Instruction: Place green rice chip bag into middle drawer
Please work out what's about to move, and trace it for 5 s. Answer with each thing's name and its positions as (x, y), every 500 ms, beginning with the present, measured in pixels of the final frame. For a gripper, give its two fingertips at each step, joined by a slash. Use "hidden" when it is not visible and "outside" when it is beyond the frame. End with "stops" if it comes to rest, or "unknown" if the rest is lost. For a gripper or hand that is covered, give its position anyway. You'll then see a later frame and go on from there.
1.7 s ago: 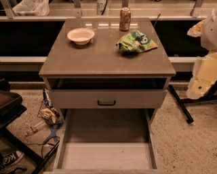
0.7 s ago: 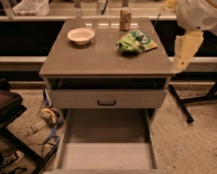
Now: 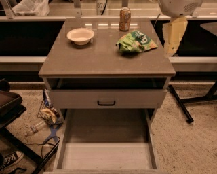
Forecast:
green rice chip bag: (136, 42) (136, 42) (136, 42) (136, 42) (136, 42) (136, 42) (136, 42) (134, 42) (134, 41) (147, 34) (160, 23)
robot gripper: (150, 0)/(168, 55) (145, 0)/(164, 53) (140, 0)/(159, 47) (131, 1)/(155, 40) (127, 12)/(153, 44) (127, 24)/(149, 51) (129, 29)/(144, 49) (131, 33)/(140, 47) (132, 35)/(138, 45) (145, 25)/(152, 37) (162, 12)/(166, 26)

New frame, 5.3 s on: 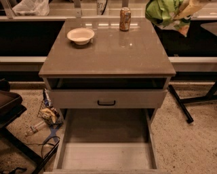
green rice chip bag: (168, 14) (166, 38) (164, 57) (163, 73) (161, 88) (143, 109) (132, 123) (130, 132) (129, 136) (129, 138) (122, 141)
robot gripper: (174, 3)/(175, 18) (173, 26)/(176, 46) (172, 45)/(175, 66) (170, 61)/(173, 82) (169, 77)/(171, 98) (150, 99)/(151, 117) (137, 115)/(137, 131) (134, 124)/(135, 138) (132, 129)/(134, 142) (131, 131)/(133, 143) (123, 134)/(126, 145)

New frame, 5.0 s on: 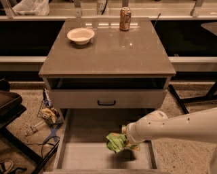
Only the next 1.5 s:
green rice chip bag: (122, 141) (122, 142) (121, 147) (120, 152)
robot gripper: (123, 134)/(126, 145) (123, 134)/(126, 146) (122, 132)/(126, 148) (121, 130)/(127, 150)

